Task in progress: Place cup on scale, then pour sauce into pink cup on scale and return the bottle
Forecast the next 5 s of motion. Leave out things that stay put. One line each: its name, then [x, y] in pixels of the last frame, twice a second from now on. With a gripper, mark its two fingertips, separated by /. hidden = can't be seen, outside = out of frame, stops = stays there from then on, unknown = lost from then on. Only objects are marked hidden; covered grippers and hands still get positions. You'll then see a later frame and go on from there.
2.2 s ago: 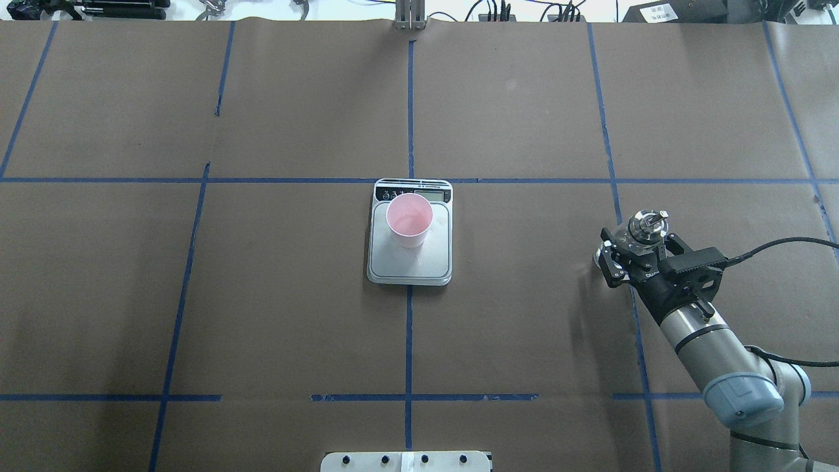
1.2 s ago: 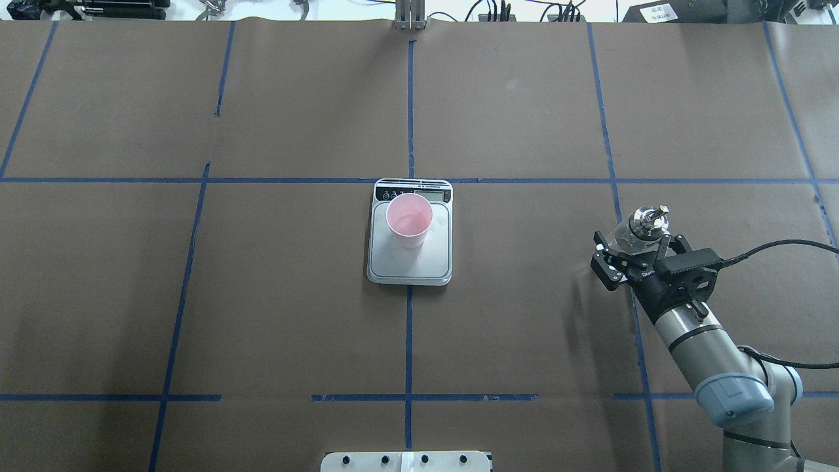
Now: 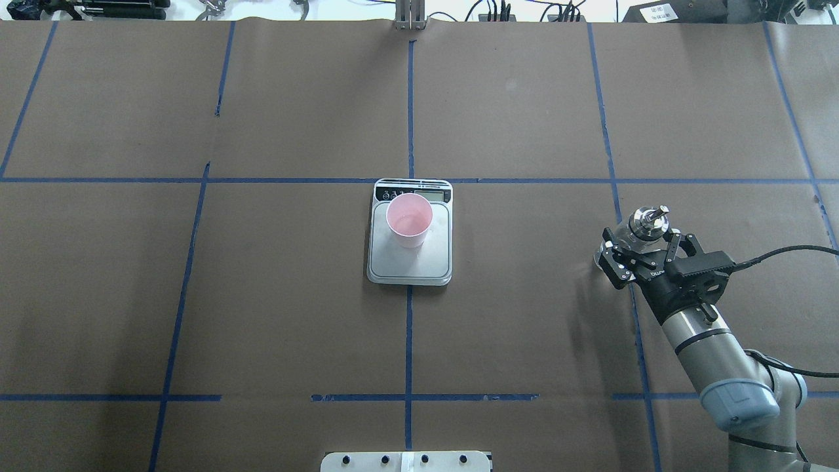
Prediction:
black two-finger gripper: [606, 233]/[658, 226] [604, 237]/[659, 229] [606, 247]/[661, 237] [610, 261]/[664, 248] [616, 280]/[671, 267] [632, 293]/[685, 279] [667, 287]/[718, 273] [705, 248]/[756, 233] [743, 208]/[794, 193] [778, 164]/[821, 149] [810, 116]/[836, 102]

